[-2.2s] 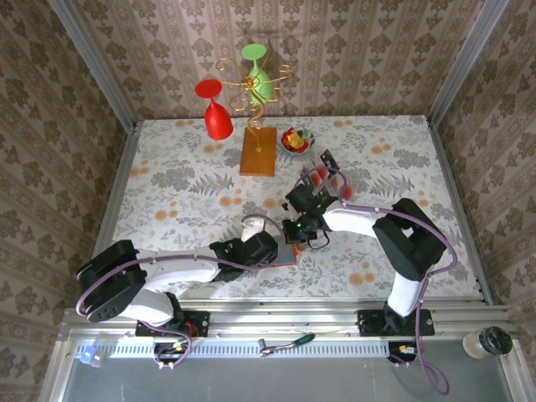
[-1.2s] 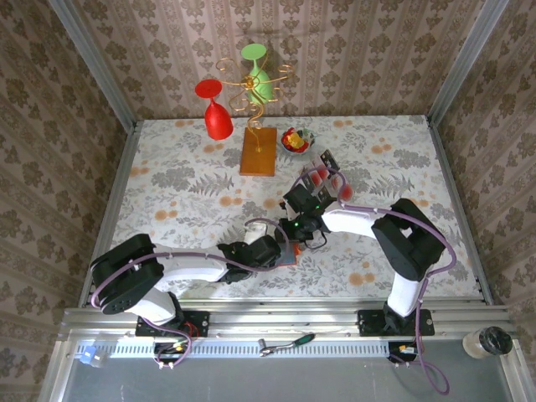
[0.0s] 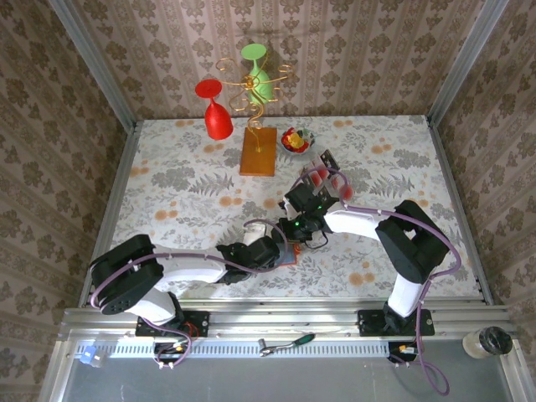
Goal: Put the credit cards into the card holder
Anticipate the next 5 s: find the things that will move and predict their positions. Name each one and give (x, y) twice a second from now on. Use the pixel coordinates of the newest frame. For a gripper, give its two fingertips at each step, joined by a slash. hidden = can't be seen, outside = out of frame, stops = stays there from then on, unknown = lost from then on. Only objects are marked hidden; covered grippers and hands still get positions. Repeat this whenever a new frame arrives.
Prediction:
robot's left gripper: (248, 247)/(269, 251) (241, 239)/(263, 241) (221, 239)/(244, 239) (213, 242)/(235, 241) (213, 242)/(235, 241) (214, 244)/(236, 244) (219, 245)/(242, 245) (222, 247)/(245, 247) (226, 251)/(249, 253) stops
robot's right gripper: (274, 240)/(282, 240) (269, 236)/(279, 237) (257, 244)/(268, 244) (245, 246)/(256, 246) (244, 249)/(257, 249) (257, 242)/(266, 243) (264, 248)/(266, 248) (264, 249)/(266, 249) (262, 245)/(264, 245) (293, 202)/(303, 202) (322, 194)/(332, 191)

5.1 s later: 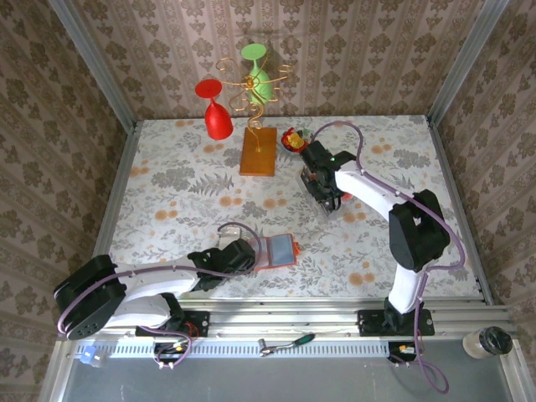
black credit card: (326, 201) (326, 202) (325, 203) (323, 201) (309, 208) (286, 223) (267, 240) stops
robot's right gripper: (324, 195)/(333, 192) (327, 195)/(333, 193) (326, 195)/(327, 194) (322, 196)/(323, 196) (318, 185)/(319, 185) (286, 221)/(287, 221) (269, 237)/(269, 236) (268, 240)/(269, 240) (268, 241)/(269, 241) (272, 232)/(273, 232) (267, 241)/(267, 241)

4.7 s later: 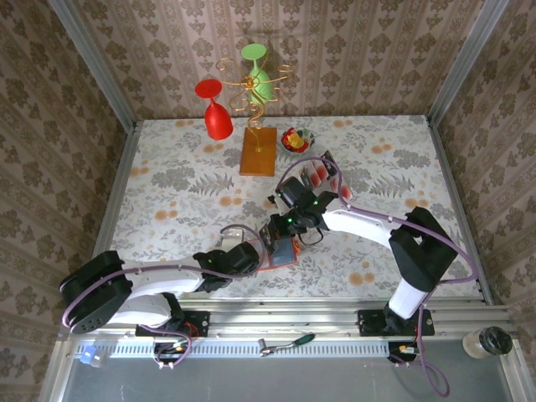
black credit card: (268, 239) (263, 246) (263, 246) (271, 242) (275, 238) (272, 237) (271, 237) (272, 240) (274, 247) (275, 252) (275, 253)
robot's right gripper: (271, 234)/(271, 234) (266, 242)/(267, 242) (266, 243)/(267, 242) (270, 236)/(271, 236) (282, 237)/(282, 238) (277, 231)/(278, 231) (277, 233)/(277, 233) (277, 237)/(278, 237) (280, 245)/(280, 245) (282, 249)/(282, 249) (281, 250)/(282, 250)

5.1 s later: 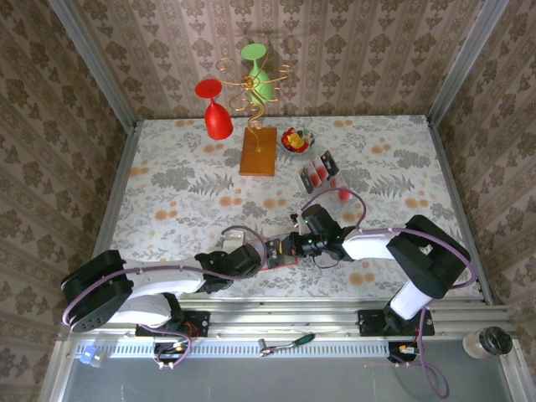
black credit card: (275, 253) (274, 252) (275, 251) (274, 250) (273, 250) (272, 250) (270, 251) (267, 252) (264, 253) (261, 254) (258, 254)
robot's left gripper: (228, 255)/(251, 256) (228, 255)/(250, 256) (228, 255)/(250, 256) (228, 255)/(250, 256) (228, 255)/(250, 256) (228, 255)/(250, 256) (228, 255)/(250, 256) (228, 255)/(250, 256) (228, 255)/(251, 256) (221, 252)/(244, 252) (215, 257)/(238, 256)
robot's right gripper: (281, 249)/(281, 249) (280, 248)/(281, 248) (281, 247)/(282, 247) (280, 245)/(281, 246) (280, 246)/(280, 247) (277, 246)/(278, 246) (274, 247)/(277, 248) (277, 243)/(278, 243) (273, 250)/(273, 250) (269, 252)/(269, 252) (265, 252)/(266, 252)

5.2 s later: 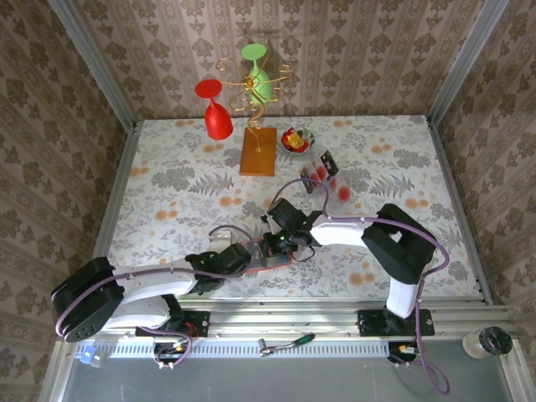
robot's right gripper: (263, 253)/(264, 253) (265, 249)/(266, 249) (263, 248)/(263, 247) (257, 251)/(257, 251) (260, 246)/(260, 246) (264, 248)/(265, 248) (263, 250)/(264, 250) (261, 250)/(262, 250) (277, 238)/(291, 235) (295, 244)/(295, 243) (300, 247)/(306, 246)

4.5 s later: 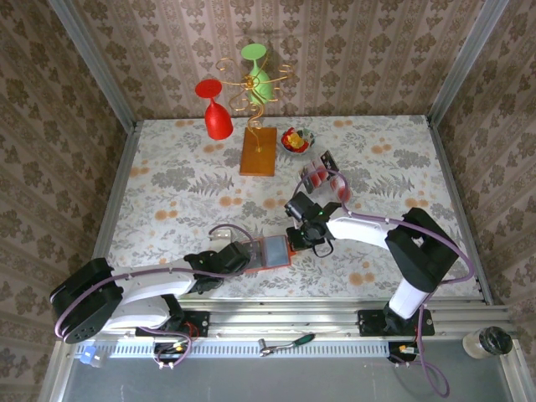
robot's left gripper: (216, 255)/(239, 255) (216, 255)/(239, 255) (216, 254)/(239, 255) (216, 254)/(239, 255) (216, 254)/(239, 255) (216, 254)/(239, 254) (217, 254)/(239, 254) (217, 254)/(240, 254) (218, 246)/(248, 246) (225, 237)/(253, 236) (238, 238)/(265, 238)
robot's right gripper: (295, 244)/(295, 244) (300, 247)/(306, 246) (292, 242)/(293, 242) (273, 258)/(274, 258) (270, 259)/(271, 258) (268, 258)/(268, 258) (266, 258)/(267, 258) (272, 238)/(277, 237) (291, 240)/(308, 237) (300, 249)/(307, 248) (303, 247)/(304, 247)

